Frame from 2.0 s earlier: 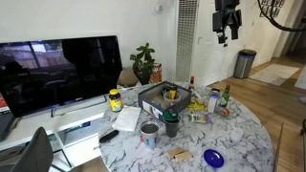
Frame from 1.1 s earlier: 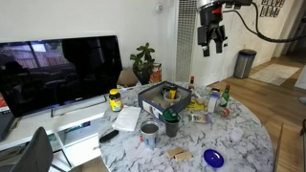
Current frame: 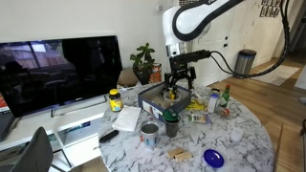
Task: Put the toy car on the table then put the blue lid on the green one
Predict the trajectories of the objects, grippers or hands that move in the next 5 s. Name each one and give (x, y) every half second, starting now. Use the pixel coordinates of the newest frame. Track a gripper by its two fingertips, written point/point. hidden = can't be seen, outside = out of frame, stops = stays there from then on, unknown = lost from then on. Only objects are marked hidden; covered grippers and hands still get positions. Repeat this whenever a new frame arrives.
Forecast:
gripper: (190, 89)/(175, 94) (184, 99)/(169, 103) (183, 106)/(168, 111) (182, 109)/(169, 112) (181, 110)/(170, 113) (182, 111)/(171, 114) (180, 112)/(171, 114) (179, 111)/(170, 113) (177, 112)/(171, 113) stops

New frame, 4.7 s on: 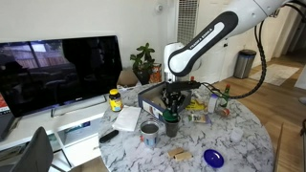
small green toy car: (173, 114) (170, 109) (184, 115) (199, 122) (205, 126) (203, 126) (200, 131) (198, 130) stops
gripper: (176, 112)/(172, 113) (173, 109)/(169, 109) (184, 105)/(180, 105) (205, 122)/(201, 123) (209, 124)/(205, 125) (206, 125)/(202, 126) (202, 130)/(198, 131) (200, 129)/(194, 130) (204, 134)/(192, 138) (210, 141)/(201, 149) (209, 143)/(201, 151)

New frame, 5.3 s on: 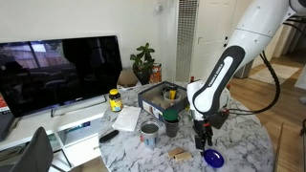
gripper: (210, 146)/(204, 155) (211, 148)/(206, 157) (211, 148)/(208, 158) (212, 147)/(210, 156) (212, 150)/(211, 156) (213, 153)/(213, 154) (213, 154)/(213, 155) (213, 151)/(213, 152) (214, 148)/(213, 154) (213, 149)/(213, 155) (213, 154)/(213, 156)

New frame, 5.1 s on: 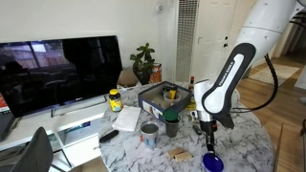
round blue lid: (213, 163) (213, 162) (212, 161) (210, 156) (204, 139) (197, 122) (189, 108) (180, 106) (176, 107) stops
gripper: (213, 154)/(213, 156) (213, 154)/(213, 157) (214, 154)/(214, 154) (213, 152)/(213, 152) (212, 142)/(212, 142) (203, 119)/(203, 120) (197, 106)/(197, 106) (188, 106)/(188, 106) (185, 107)/(185, 107) stops

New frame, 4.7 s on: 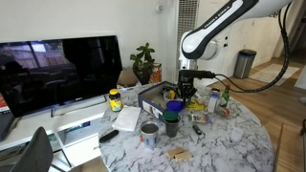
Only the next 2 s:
round blue lid: (175, 106) (173, 109) (171, 111) (171, 112) (171, 114)
gripper: (184, 106)/(183, 106) (182, 108)/(182, 108) (180, 111)/(180, 111) (179, 112)/(179, 112) (183, 109)/(175, 110)

